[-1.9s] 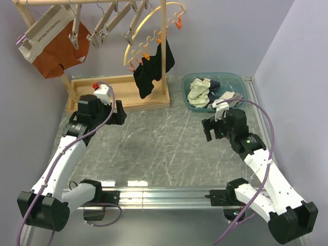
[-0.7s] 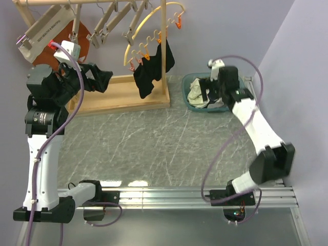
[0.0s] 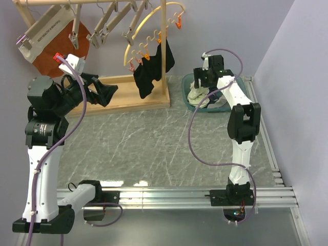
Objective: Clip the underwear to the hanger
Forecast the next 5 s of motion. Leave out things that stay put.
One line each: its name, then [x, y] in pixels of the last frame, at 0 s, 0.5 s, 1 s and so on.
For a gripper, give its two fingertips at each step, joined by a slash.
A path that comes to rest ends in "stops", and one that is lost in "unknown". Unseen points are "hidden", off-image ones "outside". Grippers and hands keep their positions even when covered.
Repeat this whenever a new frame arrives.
pale green underwear: [199, 93] [198, 92] [200, 90] [195, 108] [186, 142] [184, 157] [185, 157] [185, 154] [182, 153] [175, 157] [171, 158]
robot's left gripper: [98, 76]/[117, 85] [100, 76]/[118, 85] [104, 79]/[120, 86] [106, 82]/[122, 89] [113, 90]/[127, 98] [145, 126]/[153, 133] [162, 144]/[169, 147] [170, 141]/[170, 141] [166, 159]/[166, 159] [159, 163]/[159, 174] [142, 132]/[150, 141]
robot's right gripper: [195, 86]/[207, 85] [200, 87]/[200, 87] [202, 71]/[202, 71] [191, 88]/[191, 88] [196, 142]/[196, 142] [210, 161]/[214, 153] [202, 145]/[207, 142] [203, 135]/[209, 132] [202, 131]/[207, 129] [197, 138]/[201, 137] [178, 142]/[183, 139]

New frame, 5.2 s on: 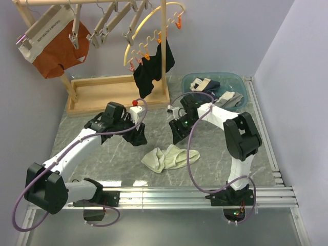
pale green underwear: [170, 158] [170, 156] [170, 151] [171, 149] [173, 152] [173, 151] [169, 136] [171, 118] [171, 135] [168, 151] [166, 160]
robot's left gripper: [139, 136]/[147, 142] [135, 137]/[142, 142] [135, 136]/[141, 141] [142, 131]/[146, 137] [153, 140]/[156, 146] [156, 148]/[157, 150] [144, 119]/[144, 119] [141, 112]/[141, 112] [141, 128]/[141, 128] [135, 154]/[135, 154] [140, 146]/[140, 146]
robot's right gripper: [174, 144]/[178, 141] [170, 147]/[172, 146] [172, 132]/[172, 132] [192, 138]/[192, 138] [195, 146]/[195, 146] [196, 145]/[196, 145] [199, 127]/[199, 127] [202, 108]/[202, 108] [201, 119]/[201, 119] [199, 145]/[199, 145] [191, 142]/[191, 142]

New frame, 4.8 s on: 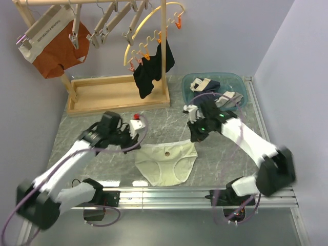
pale green underwear: [167, 162] [166, 155] [166, 153] [166, 153] [165, 156] [164, 161] stops
robot's left gripper: [140, 147]/[140, 147] [137, 138]/[138, 139] [136, 125]/[142, 133] [164, 150]/[166, 161] [164, 160]/[164, 171] [169, 134]/[172, 146] [89, 53]/[107, 61] [58, 46]/[79, 46] [65, 44]/[83, 44] [77, 43]/[81, 43] [75, 40]/[79, 40]
robot's right gripper: [192, 140]/[192, 140] [188, 132]/[188, 132] [189, 127]/[196, 124] [204, 120]/[212, 119] [207, 122]/[215, 121] [206, 122]/[214, 121] [204, 121]/[212, 121] [204, 123]/[211, 123] stops

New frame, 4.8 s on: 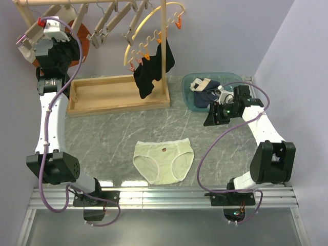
beige clip hanger: [76, 23] [75, 37] [75, 51] [81, 87] [108, 109] [137, 121] [149, 125] [153, 127] [155, 129] stops
robot's left gripper: [77, 41]/[80, 41] [71, 35]/[74, 35] [68, 59]/[71, 59] [74, 98]/[77, 98] [101, 121]/[102, 121] [126, 131]/[127, 130] [135, 133]/[136, 133] [129, 125]/[137, 128] [129, 121]/[136, 128] [130, 125]/[136, 130] [132, 128]/[135, 130]
robot's right gripper: [204, 125]/[210, 124] [204, 125]/[210, 125] [204, 125]/[210, 125] [204, 123]/[210, 122] [189, 122]/[196, 116] [160, 129]/[164, 118] [154, 133]/[155, 123] [157, 130]/[157, 124] [159, 130]/[159, 124] stops

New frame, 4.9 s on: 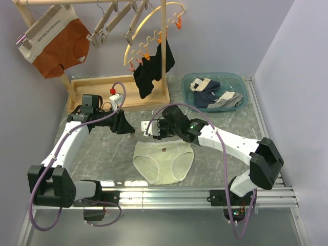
robot's right gripper: [160, 130]/[160, 125] [161, 130]/[161, 124] [161, 131]/[161, 125] [162, 131]/[161, 125] [162, 130]/[161, 122] [160, 133]/[160, 123] [159, 137]/[159, 126] [154, 135]/[153, 125] [152, 138]/[152, 129] [152, 134]/[152, 129] [153, 134]/[152, 129]

